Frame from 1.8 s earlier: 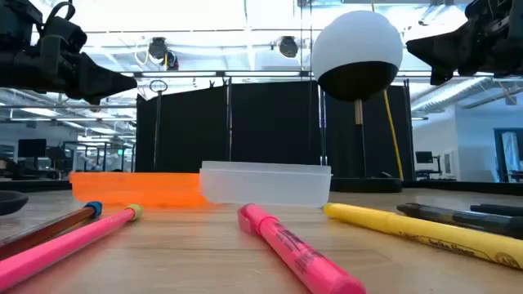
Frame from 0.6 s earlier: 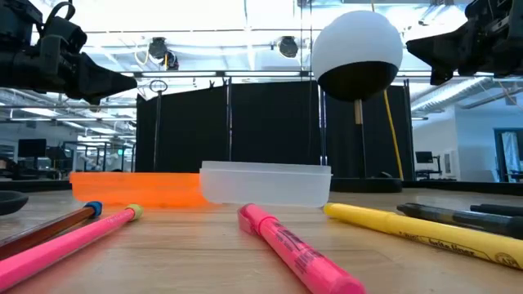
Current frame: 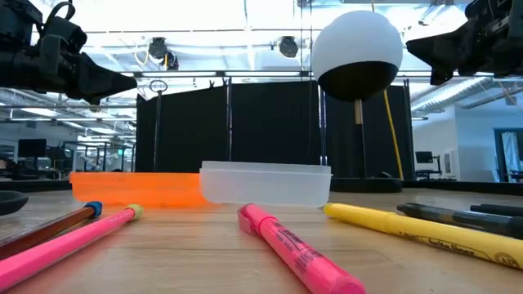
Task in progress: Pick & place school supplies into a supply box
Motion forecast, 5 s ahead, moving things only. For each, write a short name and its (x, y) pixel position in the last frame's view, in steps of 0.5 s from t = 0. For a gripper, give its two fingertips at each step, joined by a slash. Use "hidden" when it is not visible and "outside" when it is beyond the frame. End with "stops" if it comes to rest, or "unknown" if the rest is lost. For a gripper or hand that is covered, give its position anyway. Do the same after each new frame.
robot's left gripper: (137, 84)/(136, 82) (137, 84)/(136, 82) (137, 84)/(136, 82) (137, 84)/(136, 82) (138, 71)/(136, 67) (135, 78)/(134, 74) (112, 91)/(113, 91) (25, 93)/(26, 92) outside outside/(3, 162) outside

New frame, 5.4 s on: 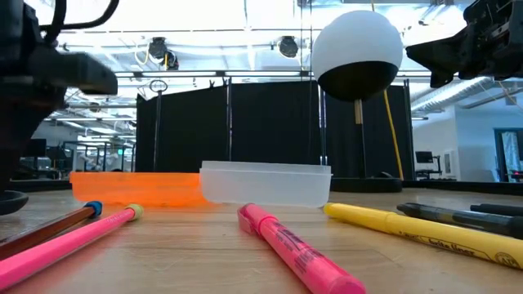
black-handled scissors: (7, 202) (10, 198) (13, 195) (38, 137) (80, 51) (181, 71) (224, 115) (257, 155) (257, 185) stops
robot's left gripper: outside outside outside outside (116, 75)/(125, 75) (201, 97)/(209, 95) (255, 137)/(263, 134) (271, 163)/(278, 161) (264, 181)/(271, 179) stops

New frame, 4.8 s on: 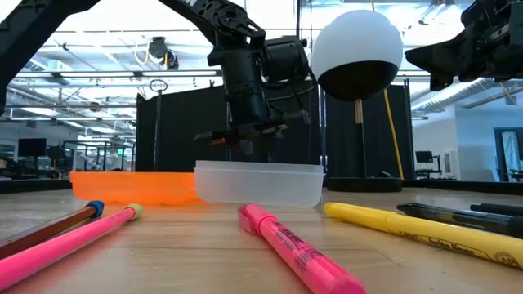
robot's left gripper: (261, 182)/(269, 180) (262, 182)/(271, 181) (259, 182)/(279, 178) (267, 72)/(276, 59) (216, 26)/(216, 26) (166, 61)/(166, 61) (145, 103)/(144, 103) (132, 86)/(132, 86) (143, 102)/(142, 102) (142, 107)/(142, 107) (141, 112)/(140, 111)
robot's right gripper: (409, 66)/(409, 66) (409, 66)/(409, 66) (409, 66)/(409, 66) (409, 66)/(409, 66) (409, 68)/(409, 68) (409, 65)/(409, 65) (409, 53)/(409, 53) (409, 61)/(409, 61) (394, 67)/(394, 67) (378, 56)/(378, 56) outside

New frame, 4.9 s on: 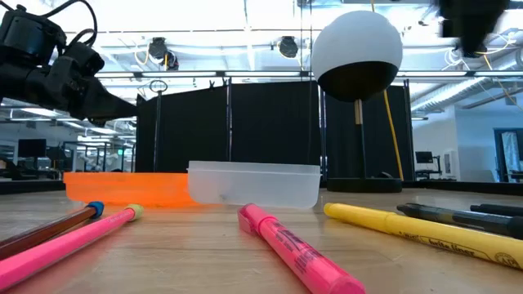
black marker: hidden hidden hidden hidden hidden hidden (478, 104) (350, 37) (286, 47) (270, 110) (264, 159)
robot's left gripper: (141, 113)/(140, 112) (143, 106)/(142, 105) (143, 103)/(143, 101) (142, 108)/(142, 107) (142, 108)/(141, 107) (142, 109)/(141, 108) (143, 110)/(142, 109) (143, 110)/(142, 109) (143, 109)/(143, 108) (145, 102)/(144, 101) (145, 99)/(145, 98)
robot's right gripper: (487, 45)/(487, 45) outside outside outside outside outside (476, 86)/(478, 89) (319, 50)/(320, 53) (288, 46)/(291, 48) (261, 113)/(263, 114) (259, 165)/(262, 166)

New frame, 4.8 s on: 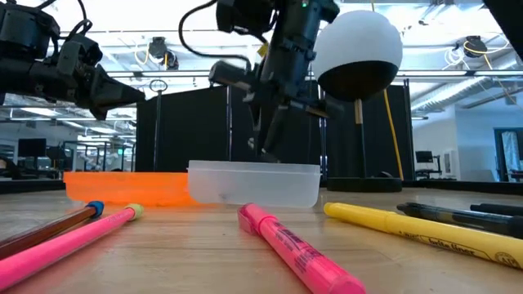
black marker: (264, 151) (263, 171) (262, 190) hidden hidden hidden hidden hidden hidden hidden hidden
robot's left gripper: (145, 98)/(145, 97) (145, 99)/(144, 98) (145, 99)/(145, 98) (145, 100)/(144, 98) (145, 100)/(144, 99) (141, 114)/(141, 113) (144, 104)/(144, 103) (144, 113)/(144, 111) (142, 65)/(142, 65) (133, 58)/(133, 58) (30, 137)/(31, 137)
robot's right gripper: (261, 155)/(264, 156) (257, 166)/(260, 166) (265, 185)/(268, 185) (260, 186)/(270, 189) (256, 104)/(268, 110) (324, 61)/(325, 62) (355, 60)/(355, 60) (378, 69)/(378, 69) (384, 89)/(384, 89) (382, 83)/(382, 83) (380, 77)/(380, 77)

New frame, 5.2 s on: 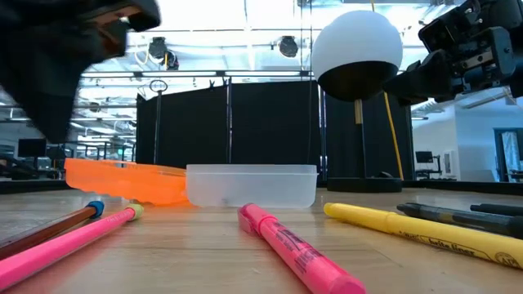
brown pencil with blue eraser: (47, 230) (47, 230) (47, 230) (42, 220) (59, 191) (137, 86) (222, 81) (233, 154) (235, 181) (235, 194) hidden
robot's left gripper: (61, 141)/(61, 141) (93, 144)/(126, 134) (75, 205)/(119, 199) (82, 227)/(112, 226) (106, 215)/(112, 215) (201, 70)/(206, 66) (254, 99)/(257, 97) (255, 147)/(257, 146) (252, 176)/(255, 175) (257, 179)/(265, 177) (249, 172)/(265, 168)

